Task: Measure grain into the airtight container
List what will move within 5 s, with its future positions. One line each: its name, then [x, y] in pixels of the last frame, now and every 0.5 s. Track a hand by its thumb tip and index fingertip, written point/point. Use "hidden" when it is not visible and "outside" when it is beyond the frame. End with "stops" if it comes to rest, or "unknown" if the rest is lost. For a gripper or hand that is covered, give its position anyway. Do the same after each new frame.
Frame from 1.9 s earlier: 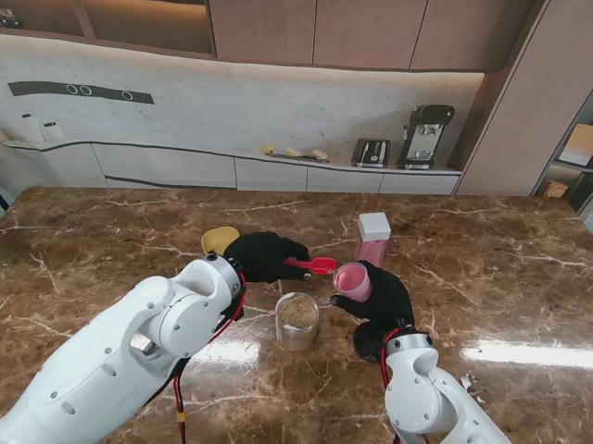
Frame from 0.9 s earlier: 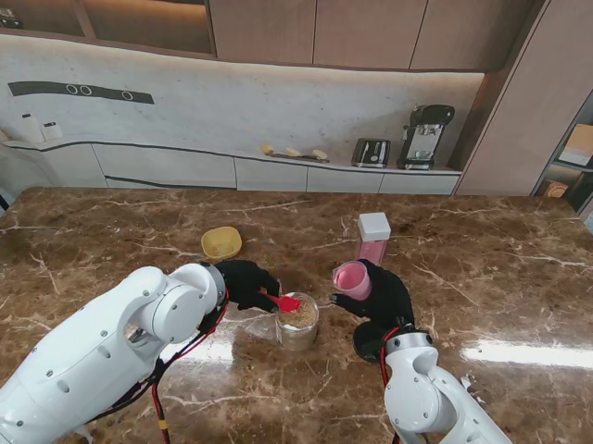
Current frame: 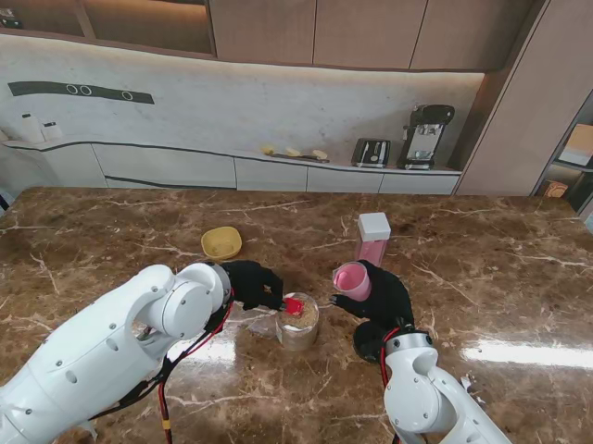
red plastic scoop: [279, 302] [282, 303] [281, 299] [282, 297] [282, 297] [285, 297] [290, 302] stops
left hand: [283, 307]/[281, 297] [285, 305]/[284, 298] [285, 301]/[284, 293] [287, 301]/[287, 290] [288, 302]/[289, 290] [291, 303]/[294, 291] [297, 313]/[300, 299] [300, 320]/[304, 306] [301, 319]/[300, 307] [300, 317]/[298, 306] [300, 315]/[297, 304]

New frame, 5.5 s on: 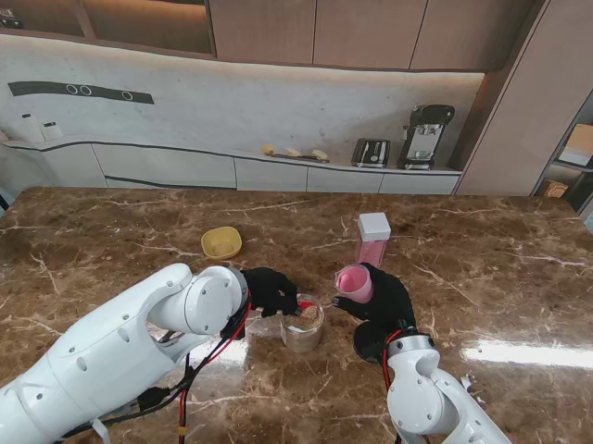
red plastic scoop: [294, 304] [291, 301] [287, 296] [291, 281] [302, 269] [319, 267] [328, 271] [331, 270] [331, 272] [325, 266] [308, 252]
left hand: [299, 312]/[296, 302] [295, 309]/[291, 298] [292, 304]/[287, 294] [297, 286]/[291, 277] [309, 274]/[302, 264] [326, 273]/[320, 262] [332, 278]/[330, 265] [331, 277]/[334, 264] [332, 278]/[334, 265] [328, 273]/[329, 260] [314, 258]/[312, 246]

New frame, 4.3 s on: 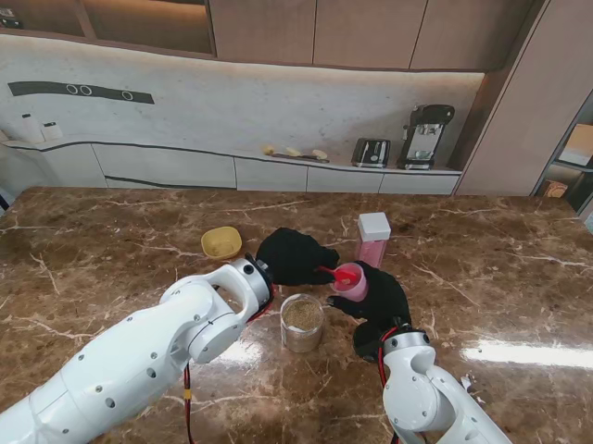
red plastic scoop: [331, 272] [315, 257] [298, 243] [270, 227] [215, 214] [211, 222] [207, 231] [204, 237] [204, 240] [206, 244] [206, 246]
pink measuring cup: [348, 282] [352, 281] [355, 280] [359, 279] [362, 277] stops
left hand: [334, 278]/[335, 265] [320, 264]/[319, 251] [306, 249]/[302, 238] [279, 233]/[272, 223] [224, 217]/[218, 210] [221, 225]/[215, 218] [218, 232]/[212, 225] [218, 237]/[211, 230] [224, 235]/[214, 227] [220, 228]/[209, 217] [216, 220]/[204, 209]
right hand: [327, 301]/[354, 262] [330, 299]/[358, 261] [333, 298]/[361, 260] [336, 296]/[365, 259] [339, 293]/[370, 256] [340, 292]/[371, 256] stops

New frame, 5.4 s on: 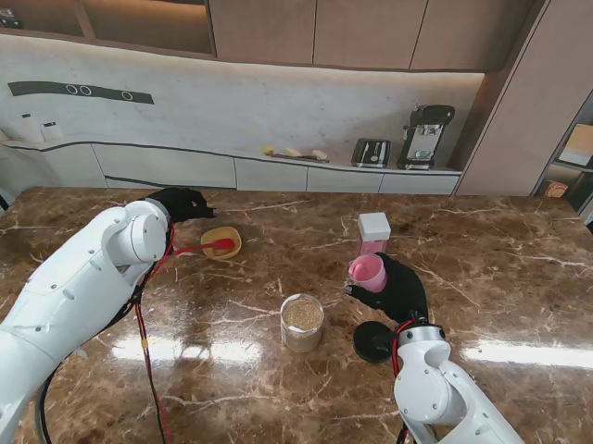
pink measuring cup: [368, 273] [384, 272] [398, 270] [410, 268] [414, 272] [411, 276] [408, 276] [408, 277] [414, 279] stops
left hand: [215, 213]/[205, 203] [237, 215]/[229, 207] [253, 236]/[246, 227] [263, 259]/[258, 247] [267, 269]/[263, 257] [267, 270]/[263, 259] [266, 271]/[262, 260] [264, 271]/[260, 259] stops
right hand: [345, 289]/[375, 253] [356, 286]/[392, 253] [373, 281]/[404, 250] [387, 275]/[415, 247] [393, 274]/[421, 249] [392, 275]/[422, 251] [388, 275]/[419, 250] [389, 277]/[422, 251] [394, 282]/[427, 259] [396, 285]/[427, 259] [399, 289]/[426, 258]

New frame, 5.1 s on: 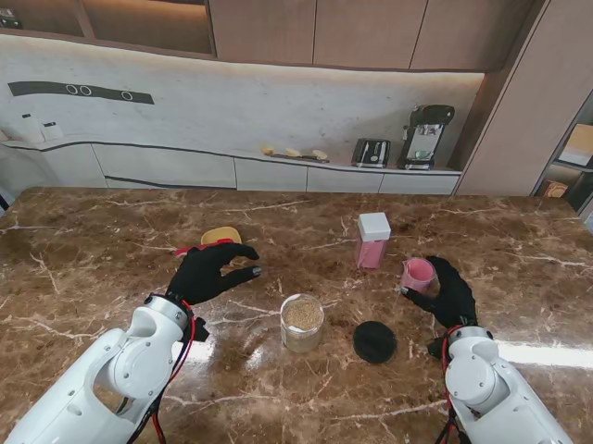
translucent pink square container: [371, 247] [371, 247] [371, 247] [371, 247] [370, 247] [369, 248] [362, 235] [341, 223] [313, 238] [296, 254] [289, 256]
white square lid: [374, 227] [374, 227] [374, 227] [374, 227] [373, 227] [371, 227] [363, 211] [345, 197] [318, 212] [301, 228] [291, 232]
left hand: [260, 270]/[258, 258] [262, 270]/[262, 246] [267, 278]/[265, 240] [268, 285]/[265, 240] [267, 285]/[263, 240] [266, 286]/[261, 243] [269, 284]/[265, 240] [279, 278]/[276, 229] [293, 275]/[286, 220] [305, 279]/[288, 226] [308, 280]/[285, 234]
right hand: [399, 290]/[426, 258] [408, 271]/[426, 226] [389, 252]/[392, 199] [371, 246]/[366, 197] [367, 250]/[362, 205] [365, 251]/[358, 209] [357, 238]/[351, 194] [339, 227]/[334, 179] [315, 244]/[304, 193] [298, 262]/[285, 209] [289, 266]/[275, 214]

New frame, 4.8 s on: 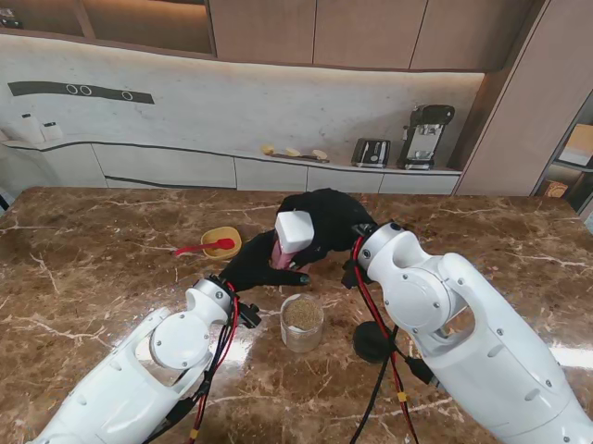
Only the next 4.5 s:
translucent pink square container: [290, 255] [286, 257] [288, 265] [287, 269] stops
white square lid: [295, 231] [285, 234] [288, 244] stops
left hand: [309, 279]/[286, 232] [308, 280]/[284, 237] [308, 291]/[284, 245] [309, 297]/[283, 251] [307, 297]/[280, 251] stops
right hand: [291, 265]/[278, 213] [286, 267]/[270, 216] [290, 273]/[267, 229] [295, 272]/[266, 232] [294, 269]/[265, 209] [283, 269]/[266, 218] [279, 265]/[259, 204] [279, 260]/[258, 223] [278, 258]/[255, 231] [267, 251]/[267, 216]

